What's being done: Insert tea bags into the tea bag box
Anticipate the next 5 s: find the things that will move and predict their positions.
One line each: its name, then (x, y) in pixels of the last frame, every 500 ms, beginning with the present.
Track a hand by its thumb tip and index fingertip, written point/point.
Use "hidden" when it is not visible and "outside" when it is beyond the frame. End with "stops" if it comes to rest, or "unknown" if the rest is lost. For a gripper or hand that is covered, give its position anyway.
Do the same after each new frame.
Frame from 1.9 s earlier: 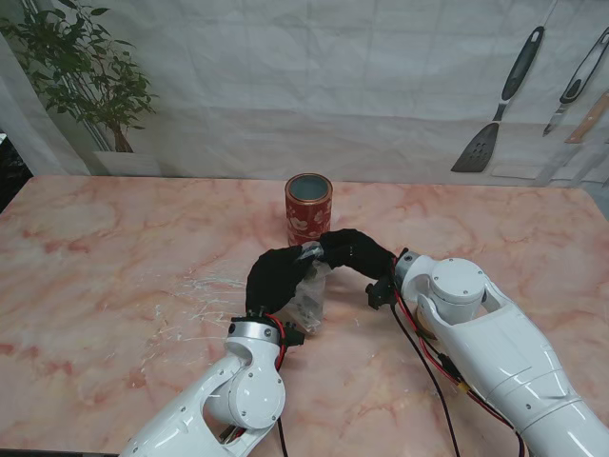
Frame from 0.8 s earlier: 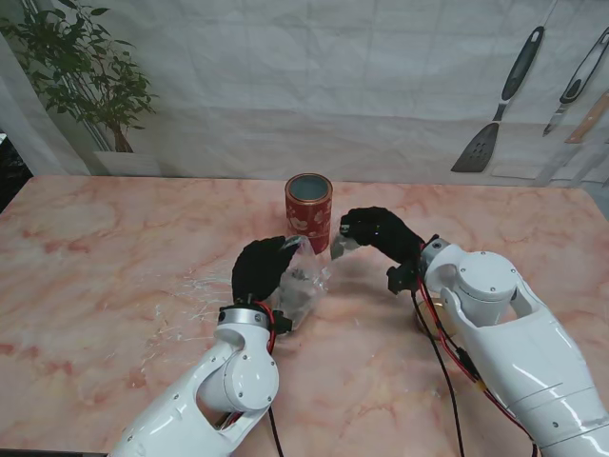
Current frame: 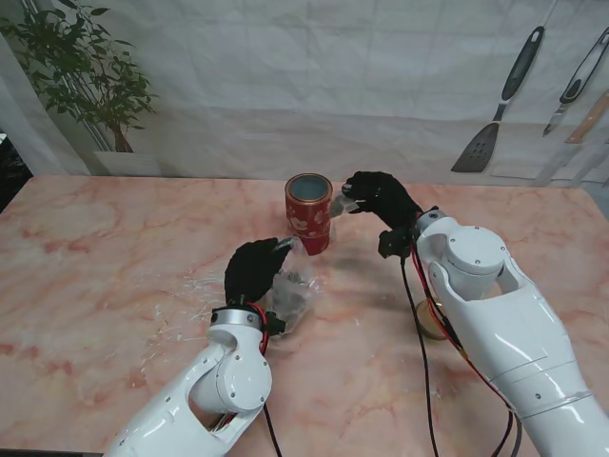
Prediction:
clear plastic bag of tea bags: (290, 287) (288, 288) (289, 288) (287, 290) (284, 292) (284, 293) (282, 292) (278, 291) (277, 290) (280, 288) (274, 287)
pyramid tea bag: (341, 204) (344, 179) (343, 165) (336, 151) (325, 157) (321, 165) (321, 170) (321, 173) hidden hidden hidden
pyramid tea bag: (294, 287) (292, 288) (292, 289) (290, 291) (287, 292) (286, 293) (284, 292) (281, 291) (280, 290) (281, 289) (276, 287)
left robot hand: (289, 242)/(280, 245) (289, 244)/(280, 246) (290, 244)/(280, 247) (289, 245)/(279, 248) (286, 245)/(276, 248) (285, 245)/(274, 248) (282, 244)/(272, 247) (280, 243)/(269, 246) (279, 243)/(268, 246) (278, 242)/(267, 245) (275, 239)/(265, 242)
right robot hand: (344, 189)/(348, 181) (351, 168)/(350, 161) (348, 154)/(347, 148) (343, 142)/(341, 134) (330, 148)/(329, 141) (326, 156)/(324, 150) (325, 161)/(324, 155) (324, 164)/(322, 158) (320, 169)/(316, 153) (319, 164)/(316, 148) (322, 165)/(319, 152)

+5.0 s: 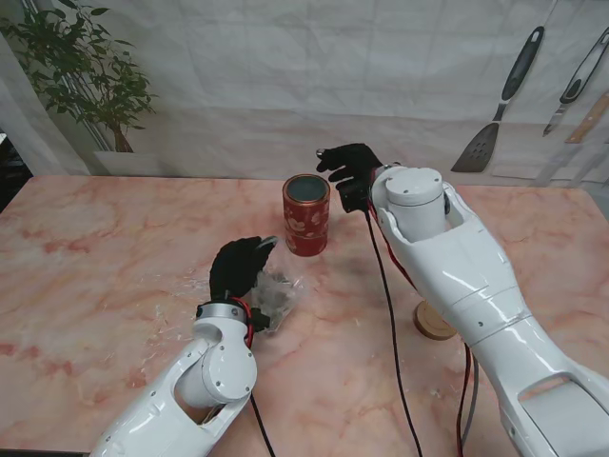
clear plastic bag of tea bags: (274, 287) (271, 282) (267, 279) (270, 278) (277, 276) (281, 283) (283, 283) (285, 279) (288, 277) (292, 275) (293, 273)
pyramid tea bag: (276, 287) (273, 282) (270, 279) (273, 277) (279, 276) (284, 286) (287, 288) (290, 287) (293, 286) (296, 285) (298, 283)
left robot hand: (275, 239)/(265, 242) (273, 233)/(262, 235) (271, 229)/(260, 232) (271, 228)/(260, 230) (281, 227)/(269, 229) (296, 239)/(285, 241) (302, 238)/(290, 240) (301, 234)/(289, 236) (306, 232)/(294, 234) stops
right robot hand: (322, 165)/(319, 152) (317, 190)/(321, 180) (311, 218)/(317, 206) (305, 240)/(310, 228) (301, 253)/(304, 243) (290, 267)/(298, 254) (288, 271)/(293, 263) (291, 279)/(291, 269) (294, 277)/(294, 268) (298, 277)/(298, 268) (300, 276)/(300, 266)

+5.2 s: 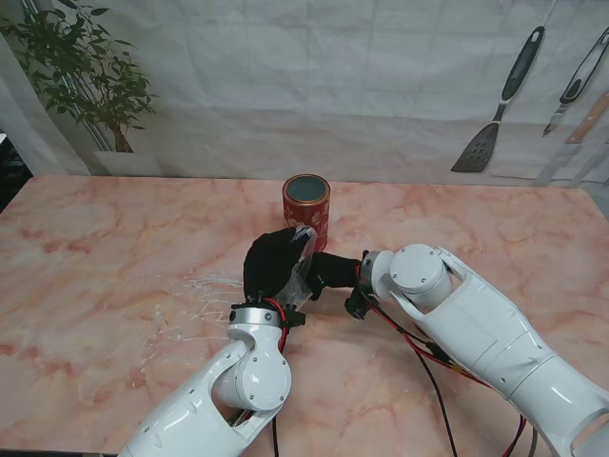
clear plastic bag of tea bags: (293, 272) (289, 273) (288, 271) (293, 269) (298, 267) (300, 266) (294, 268) (292, 261) (268, 266) (239, 272) (231, 273)
pyramid tea bag: (298, 283) (297, 281) (299, 270) (309, 251) (318, 237) (318, 236) (311, 238) (325, 218) (332, 199) (334, 185) (331, 171)
left robot hand: (309, 231)/(298, 232) (299, 226)/(287, 228) (291, 222)/(280, 226) (287, 222)/(276, 226) (285, 223)/(273, 226) (284, 223)/(273, 226) (281, 223)/(269, 225) (267, 222)/(255, 225) (259, 223)/(246, 226) (246, 222)/(233, 225) (233, 222)/(220, 225)
right robot hand: (300, 275)/(300, 266) (298, 271)/(297, 260) (304, 255)/(304, 245) (314, 236)/(314, 227) (323, 221)/(322, 213) (320, 220)/(320, 211) (311, 223)/(311, 214) (329, 201)/(328, 192) (339, 183)/(339, 174) (340, 168)/(340, 160) (337, 155)/(336, 148)

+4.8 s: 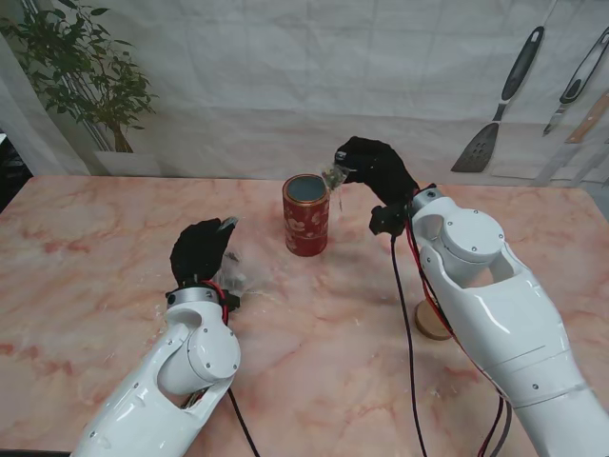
pyramid tea bag: (334, 176) (328, 162) (322, 150) (319, 153) (315, 164) (311, 154) (304, 141) (306, 154) (309, 165) (310, 169) hidden
left robot hand: (235, 221)/(223, 224) (230, 224)/(217, 227) (229, 225)/(216, 228) (229, 226)/(216, 228) (228, 226)/(216, 228) (224, 225)/(212, 228) stops
right robot hand: (340, 160)/(339, 152) (332, 147)/(331, 141) (326, 136)/(325, 129) (323, 140)/(321, 134) (319, 152)/(315, 146) (314, 142)/(311, 137) (309, 129)/(306, 123) (310, 143)/(307, 137) (312, 154)/(308, 149) (313, 158)/(309, 152) (312, 162)/(307, 153)

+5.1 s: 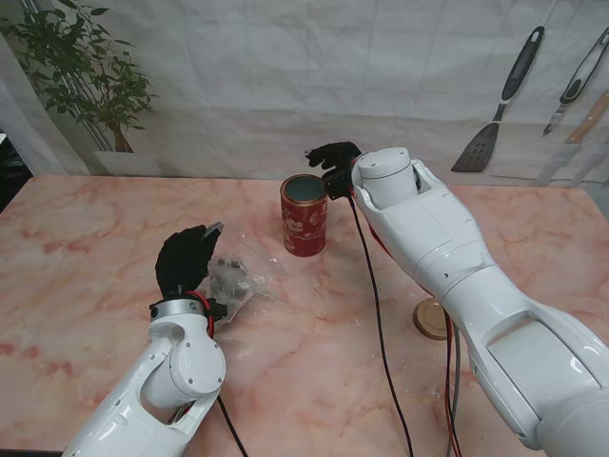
clear plastic bag of tea bags: (235, 276) (235, 276) (236, 276) (238, 275) (239, 275) (237, 275) (235, 273) (207, 267) (177, 263) (151, 261) (145, 267)
left robot hand: (221, 226)/(207, 228) (221, 226)/(207, 228) (223, 225)/(209, 228) (225, 225)/(212, 228) (226, 225)/(213, 228) (226, 224)/(213, 227) (225, 222)/(211, 225) (199, 215)/(185, 216) (171, 209)/(157, 208) (147, 207)/(134, 204) (144, 220)/(129, 213)
right robot hand: (312, 163)/(306, 153) (323, 160)/(317, 152) (345, 175)/(345, 167) (363, 195)/(365, 184) (367, 228)/(371, 206) (371, 250)/(373, 227) (372, 256)/(372, 234) (371, 256)/(371, 236) (371, 257)/(369, 237) stops

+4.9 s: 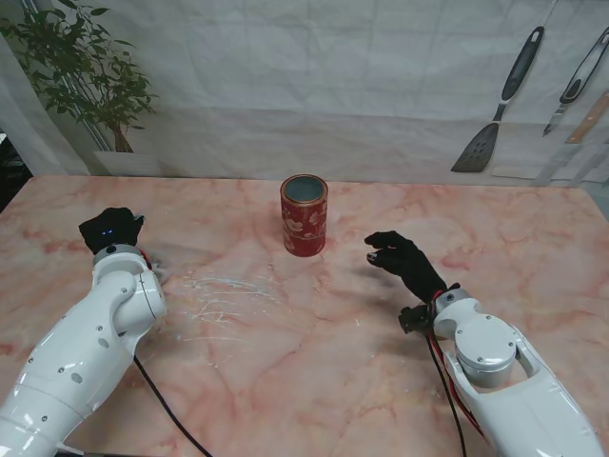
left robot hand: (142, 218)/(128, 212) (158, 230)/(130, 217) (167, 209)/(129, 189) (206, 215)/(176, 191) (239, 241)/(216, 214) (241, 251)/(218, 225) stops
right robot hand: (369, 257)/(366, 240) (369, 258)/(365, 241) (369, 260)/(364, 243) (371, 262)/(367, 245) (379, 272)/(378, 253) (396, 290)/(401, 269) (408, 305)/(414, 285) (412, 315)/(418, 295) (414, 310)/(420, 290) (414, 310)/(421, 288) (419, 310)/(428, 285)

